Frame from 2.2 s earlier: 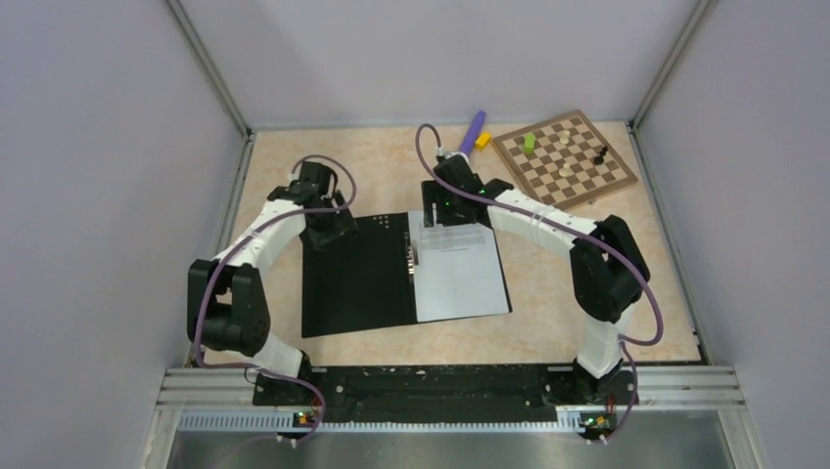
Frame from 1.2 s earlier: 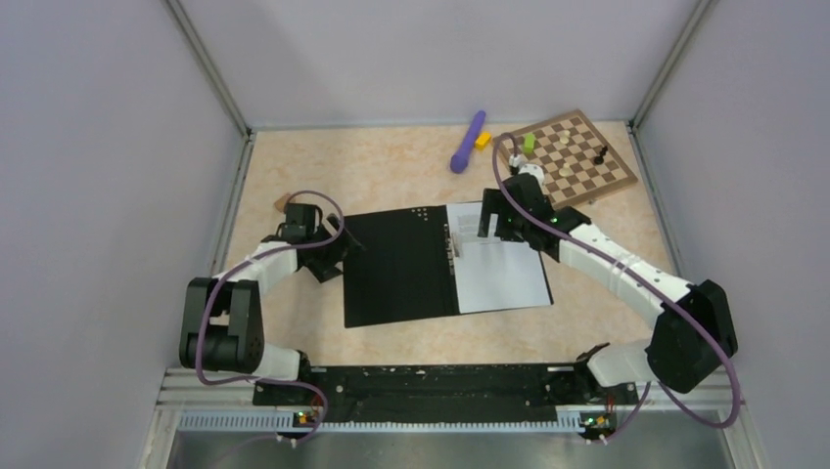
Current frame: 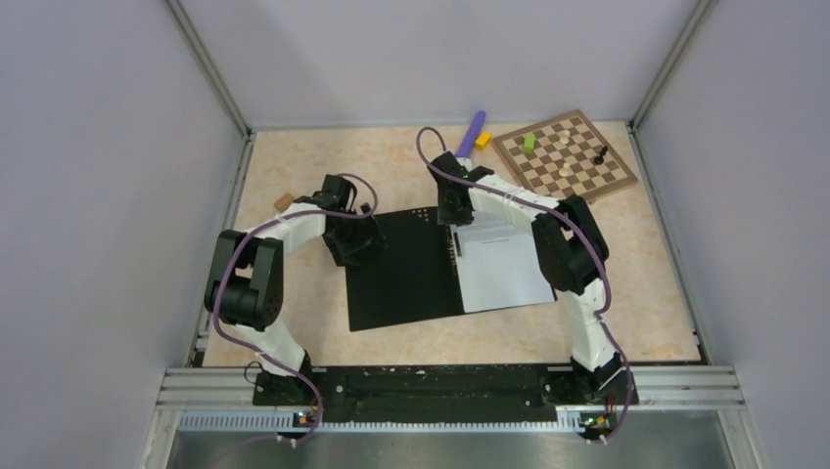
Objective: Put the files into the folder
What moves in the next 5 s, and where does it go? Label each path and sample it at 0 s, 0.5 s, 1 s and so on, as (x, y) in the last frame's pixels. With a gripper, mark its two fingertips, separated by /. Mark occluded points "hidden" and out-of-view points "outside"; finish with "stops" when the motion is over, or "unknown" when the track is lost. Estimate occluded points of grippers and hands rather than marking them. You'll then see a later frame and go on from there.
robot's right gripper: (446, 224)/(456, 224) (447, 227)/(451, 227) (446, 227)/(449, 227) (447, 224)/(450, 224) (449, 228)/(452, 228) (450, 237)/(454, 236) (452, 253)/(456, 252) (448, 259)/(460, 257) (432, 224)/(447, 221) (444, 224)/(455, 223) (445, 224)/(449, 223)

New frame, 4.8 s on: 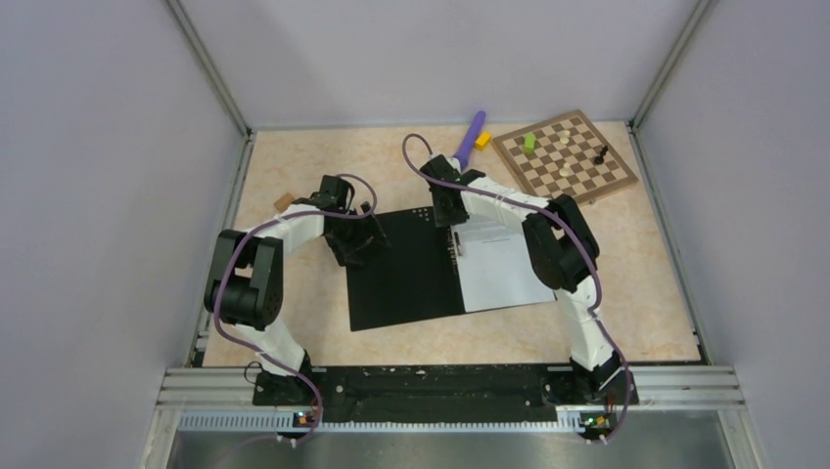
robot's right gripper: (444, 224)/(452, 223) (447, 223)/(448, 223) (450, 226)/(451, 226) (452, 237)/(453, 237) (453, 247)/(453, 247) stops

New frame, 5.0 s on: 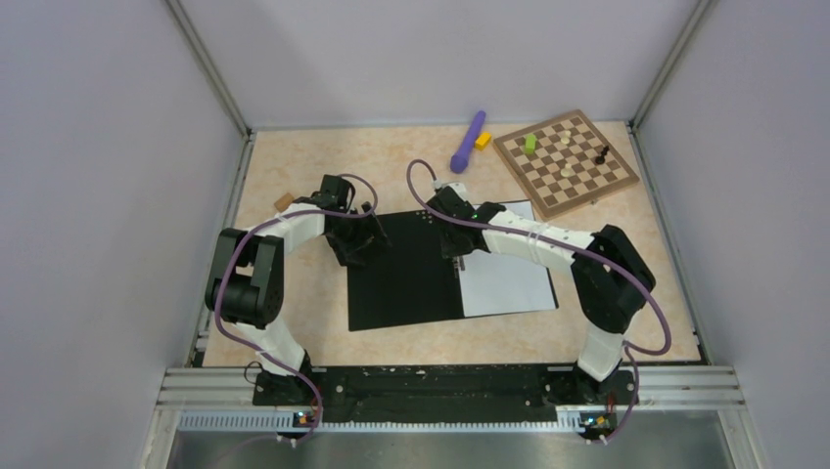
robot's right gripper: (448, 251)/(452, 250) (447, 249)/(452, 248) (449, 250)/(454, 249) (450, 252)/(455, 250) (455, 254)/(458, 254) (456, 266)/(459, 266) stops

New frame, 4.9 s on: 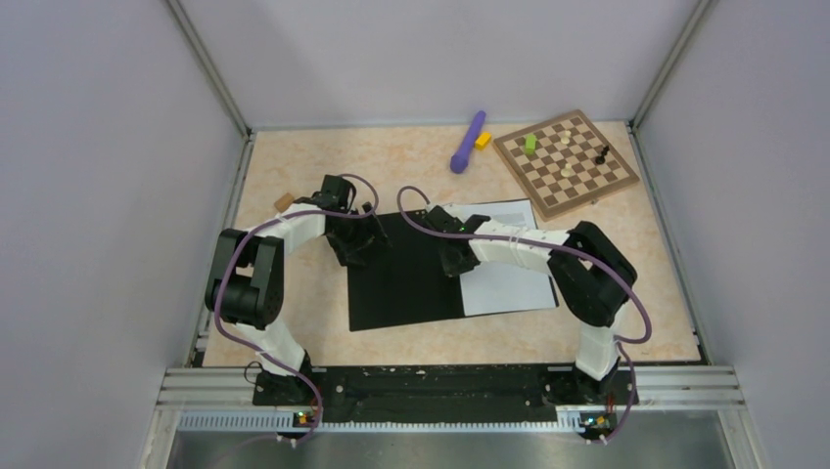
robot's right gripper: (456, 271)/(459, 270) (456, 274)/(458, 273) (454, 269)/(457, 269) (453, 266)/(456, 266) (450, 246)/(453, 245) (449, 242)/(454, 241) (447, 240)/(453, 239) (448, 247)/(454, 246) stops

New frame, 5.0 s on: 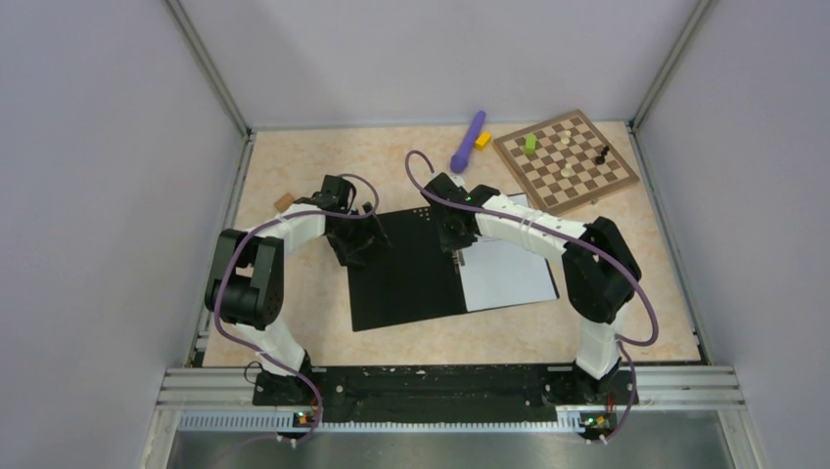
robot's left gripper: (365, 263)/(390, 246) (362, 256)/(389, 240) (347, 226)/(373, 210) (346, 218)/(372, 202) (346, 223)/(372, 208) (345, 229)/(372, 214) (352, 214)/(377, 199) (354, 218)/(380, 204) (353, 229)/(380, 215) (356, 261)/(383, 247) (364, 271)/(391, 257)
robot's right gripper: (449, 248)/(454, 248) (443, 247)/(457, 245) (449, 242)/(465, 240) (454, 249)/(470, 248) (454, 248)/(469, 247) (454, 248)/(470, 247) (457, 248)/(474, 248) (457, 249)/(474, 249) (457, 249)/(475, 248) (451, 249)/(464, 247) (450, 250)/(460, 247)

